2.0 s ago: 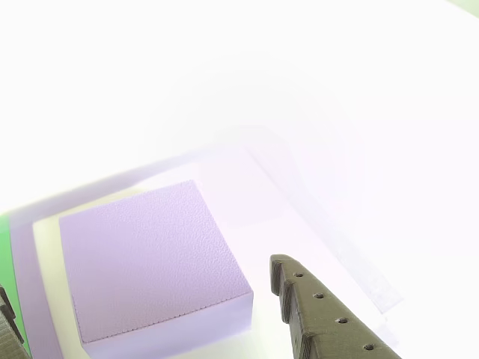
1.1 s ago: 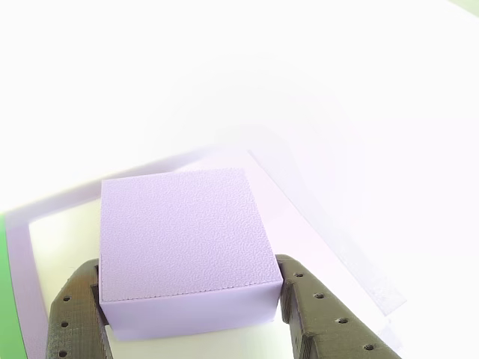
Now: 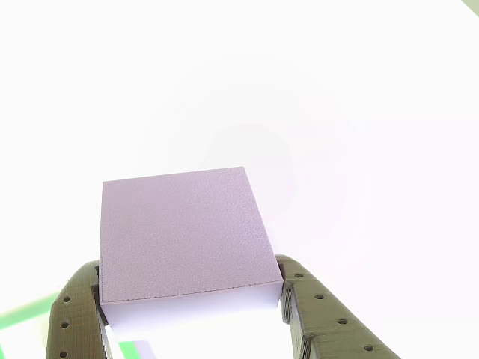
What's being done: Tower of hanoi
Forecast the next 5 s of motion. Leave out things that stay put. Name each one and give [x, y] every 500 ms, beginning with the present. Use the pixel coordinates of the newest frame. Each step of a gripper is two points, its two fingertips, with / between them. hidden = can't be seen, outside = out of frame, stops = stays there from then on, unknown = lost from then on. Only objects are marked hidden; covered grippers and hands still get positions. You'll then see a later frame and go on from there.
purple block: [187, 252] [187, 251] [187, 251] [187, 251] [187, 253] [187, 253] [187, 253] [187, 253] [187, 262] [187, 288] [185, 357]
small blue cube: hidden hidden [292, 245] [402, 325] [468, 355] hidden hidden hidden hidden hidden hidden
green cube: hidden hidden [287, 247] [389, 325] [465, 354] hidden hidden hidden hidden hidden hidden
robot gripper: [96, 263]/[280, 258] [96, 263]/[280, 259] [96, 263]/[280, 259] [96, 262]/[280, 258] [96, 262]/[280, 258] [96, 262]/[280, 257] [96, 262]/[280, 257] [96, 262]/[280, 257] [88, 263]/[279, 257] [71, 266]/[277, 257] [38, 274]/[277, 258]

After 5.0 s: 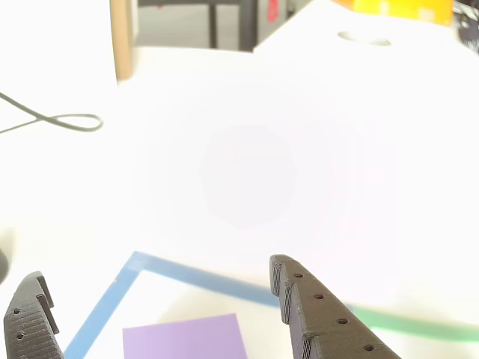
purple block: [185, 357] [151, 265] [118, 173] [77, 177] [30, 234] [0, 295] [0, 338] [0, 344] hidden [0, 324] [0, 313]
small blue cube: hidden hidden [257, 149] [230, 163] [192, 206] [160, 252] [162, 272] [172, 280] [188, 294] [223, 289] [233, 281]
green cube: hidden hidden [257, 156] [232, 173] [197, 219] [169, 272] [172, 300] [181, 312] [195, 327] [226, 324] [234, 319]
robot gripper: [38, 274]/[277, 258] [121, 268]/[277, 259] [204, 263]/[277, 259] [143, 266]/[277, 258] [46, 272]/[277, 258] [36, 274]/[277, 258] [40, 273]/[277, 258] [60, 268]/[277, 258] [94, 263]/[277, 258] [140, 260]/[277, 258] [189, 258]/[277, 258]

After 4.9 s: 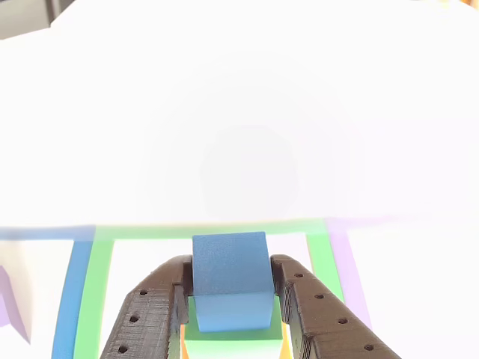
purple block: [0, 314] [0, 310] [78, 267] [155, 224] [207, 221] [220, 277] [226, 311] [221, 314] [219, 319] [221, 311] [220, 316]
green cube: [234, 318] [238, 323] [277, 292] [316, 260] [366, 265] [432, 324] [472, 358] hidden hidden hidden hidden
robot gripper: [189, 258]/[277, 258] [191, 258]/[277, 258] [191, 258]/[277, 258] [191, 259]/[277, 259] [191, 259]/[277, 259] [191, 258]/[277, 258] [191, 258]/[277, 258] [191, 258]/[277, 258] [191, 258]/[277, 258] [171, 258]/[277, 258] [104, 261]/[277, 258]

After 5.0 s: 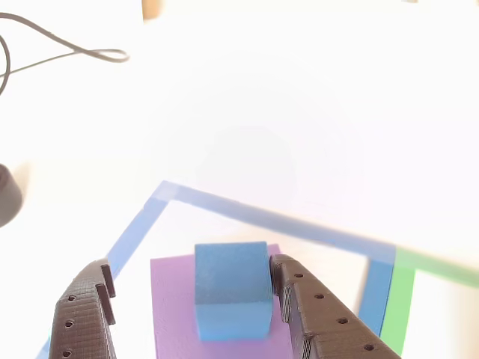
purple block: [220, 316] [189, 345] [133, 246] [84, 212] [15, 268] [0, 318] hidden hidden hidden hidden hidden
small blue cube: [233, 290] [195, 345] [130, 242] [79, 208] [6, 265] hidden hidden hidden hidden hidden hidden
green cube: hidden hidden [322, 277] [227, 207] [177, 252] [156, 277] [150, 268] [175, 287] [180, 292] [194, 280] [208, 284]
robot gripper: [104, 261]/[277, 258] [152, 260]/[277, 258] [234, 262]/[277, 258] [234, 262]/[277, 258] [96, 263]/[277, 258] [34, 274]/[277, 258] [34, 274]/[277, 258] [37, 274]/[277, 258] [48, 271]/[277, 258] [76, 267]/[277, 258] [123, 262]/[277, 258]

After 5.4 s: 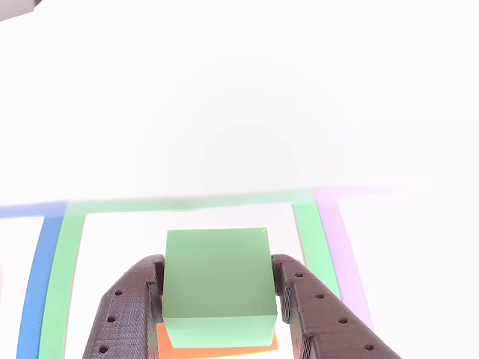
purple block: hidden [15, 340] [57, 277] [38, 261] [0, 303] hidden hidden hidden hidden hidden hidden
small blue cube: hidden [0, 329] [49, 275] [41, 249] hidden hidden hidden hidden hidden hidden hidden
green cube: [219, 288] [219, 288] [219, 286] [219, 286] [219, 287] [219, 287] [219, 288] [219, 288] [219, 288] [217, 276] [231, 282]
robot gripper: [160, 258]/[277, 258] [160, 259]/[277, 258] [160, 259]/[277, 258] [160, 259]/[277, 259] [160, 259]/[277, 259] [160, 258]/[277, 258] [160, 258]/[277, 258] [160, 258]/[277, 258] [160, 258]/[277, 258] [97, 262]/[277, 258] [117, 263]/[277, 259]

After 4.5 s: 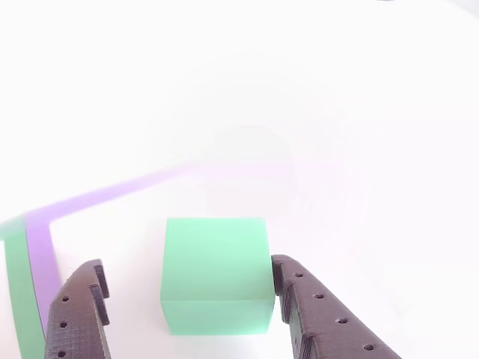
purple block: hidden hidden [27, 259] [149, 154] [216, 126] [204, 189] [193, 239] [185, 282] [180, 313] [213, 319] [213, 329]
small blue cube: hidden hidden hidden [148, 150] [218, 123] [206, 181] [193, 225] [183, 262] [176, 289] [222, 289] [221, 301]
green cube: [217, 276] [231, 282] [317, 195] [406, 192] [459, 219] hidden hidden hidden hidden hidden hidden
robot gripper: [97, 262]/[277, 258] [117, 263]/[277, 259] [231, 262]/[277, 259] [233, 262]/[277, 259] [231, 262]/[277, 259] [89, 268]/[277, 258] [54, 270]/[277, 258] [51, 271]/[277, 258] [49, 271]/[277, 257] [67, 267]/[277, 257] [165, 258]/[277, 257]

